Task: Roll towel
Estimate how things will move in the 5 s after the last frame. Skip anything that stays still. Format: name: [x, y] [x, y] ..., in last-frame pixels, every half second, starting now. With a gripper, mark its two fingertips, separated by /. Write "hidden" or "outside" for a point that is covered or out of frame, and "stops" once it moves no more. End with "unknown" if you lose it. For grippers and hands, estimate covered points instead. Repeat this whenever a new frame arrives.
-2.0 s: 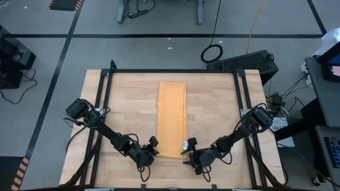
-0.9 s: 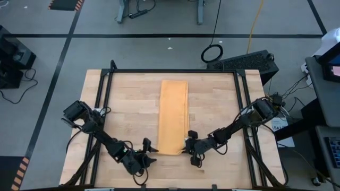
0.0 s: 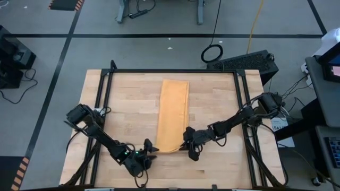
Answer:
robot's left gripper: [159, 150]/[156, 157] [159, 148]/[156, 154] [159, 151]/[159, 152] [160, 149]/[160, 149] [162, 148]/[162, 148] [162, 147]/[162, 147] [163, 146]/[163, 146] [163, 146]/[163, 147] [161, 147]/[160, 154] [160, 149]/[159, 157] [162, 150]/[161, 153]
robot's right gripper: [179, 149]/[179, 149] [179, 149]/[179, 149] [179, 148]/[179, 148] [185, 156]/[184, 151] [192, 157]/[189, 148] [189, 156]/[184, 148] [187, 154]/[183, 149] [184, 149]/[184, 149] stops

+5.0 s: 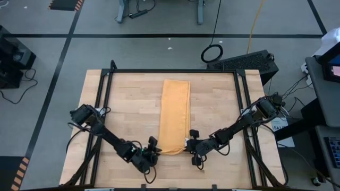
orange towel: [175, 117] [176, 123] [178, 124] [181, 131] [180, 129] [180, 128] stops
robot's left gripper: [162, 150]/[161, 153] [161, 158]/[161, 158] [164, 159]/[164, 159] [165, 169]/[165, 170] [168, 157]/[168, 158] [168, 155]/[168, 155] [167, 154]/[167, 154] [167, 154]/[167, 154] [167, 153]/[167, 154] [171, 142]/[172, 146] [167, 148]/[167, 155]
robot's right gripper: [182, 150]/[182, 150] [185, 158]/[185, 158] [188, 159]/[188, 159] [191, 167]/[191, 167] [193, 162]/[193, 162] [192, 160]/[192, 159] [193, 160]/[193, 153] [192, 165]/[190, 159] [189, 161]/[189, 153] stops

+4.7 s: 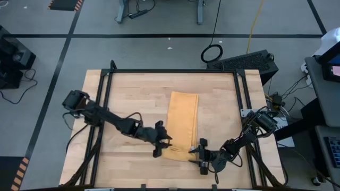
robot's left gripper: [172, 140]/[172, 146] [166, 153]/[165, 160] [171, 150]/[170, 161] [170, 153]/[169, 164] [169, 147]/[168, 158] [166, 150]/[166, 155] [165, 157]/[165, 158] [165, 155]/[165, 156] [165, 155]/[165, 156] [165, 156]/[165, 157] [163, 158]/[163, 160]
robot's right gripper: [189, 161]/[189, 153] [189, 160]/[189, 152] [189, 159]/[189, 151] [189, 159]/[189, 151] [189, 159]/[189, 151] [188, 157]/[189, 150] [189, 158]/[189, 155] [197, 168]/[195, 158] [190, 163]/[189, 153] [187, 157]/[187, 153] [188, 162]/[188, 162]

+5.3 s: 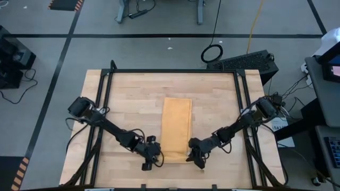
orange towel: [176, 131] [175, 128] [175, 127] [177, 127] [177, 128] [174, 129] [174, 129] [174, 127] [173, 126] stops
robot's left gripper: [159, 155]/[158, 162] [159, 154]/[159, 164] [163, 154]/[162, 162] [165, 152]/[165, 156] [166, 157]/[166, 157] [165, 155]/[165, 156] [165, 154]/[165, 155] [166, 154]/[166, 154] [165, 153]/[166, 154] [166, 151]/[166, 153] [156, 145]/[157, 155]
robot's right gripper: [186, 160]/[186, 160] [184, 156]/[184, 156] [184, 156]/[184, 156] [184, 156]/[184, 156] [187, 161]/[187, 157] [190, 164]/[189, 155] [187, 171]/[184, 163] [182, 163]/[182, 154] [180, 157]/[180, 149] [179, 153]/[179, 147] [180, 151]/[180, 148]

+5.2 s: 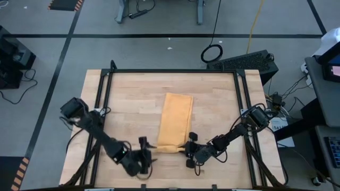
orange towel: [175, 123] [175, 123] [176, 124] [177, 125] [177, 127] [179, 123] [178, 124] [179, 124] [183, 123] stops
robot's left gripper: [157, 147]/[158, 157] [160, 149]/[160, 157] [161, 144]/[160, 152] [161, 149]/[161, 150] [162, 151]/[162, 152] [166, 147]/[166, 148] [165, 147]/[165, 148] [166, 147]/[166, 148] [167, 141]/[168, 144] [169, 145]/[167, 155] [168, 140]/[166, 147]
robot's right gripper: [180, 151]/[180, 148] [180, 152]/[180, 149] [180, 152]/[180, 149] [181, 156]/[182, 151] [188, 165]/[187, 153] [187, 162]/[187, 152] [184, 159]/[184, 149] [183, 155]/[184, 145] [183, 152]/[184, 145] stops

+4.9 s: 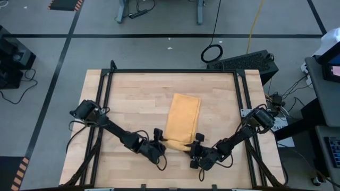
orange towel: [182, 123] [183, 123] [183, 122] [183, 122] [182, 126] [180, 130] [179, 131] [179, 129] stops
robot's left gripper: [168, 140]/[166, 148] [166, 138]/[166, 145] [167, 140]/[166, 148] [168, 141]/[167, 146] [169, 146]/[169, 147] [166, 154]/[166, 155] [165, 153]/[165, 154] [166, 152]/[165, 153] [162, 151]/[161, 156] [165, 149]/[163, 157] [164, 152]/[162, 159]
robot's right gripper: [184, 150]/[185, 146] [185, 150]/[186, 146] [184, 149]/[185, 145] [184, 149]/[185, 145] [185, 151]/[186, 145] [192, 163]/[191, 153] [184, 161]/[184, 151] [184, 156]/[184, 151] [185, 153]/[185, 152] stops

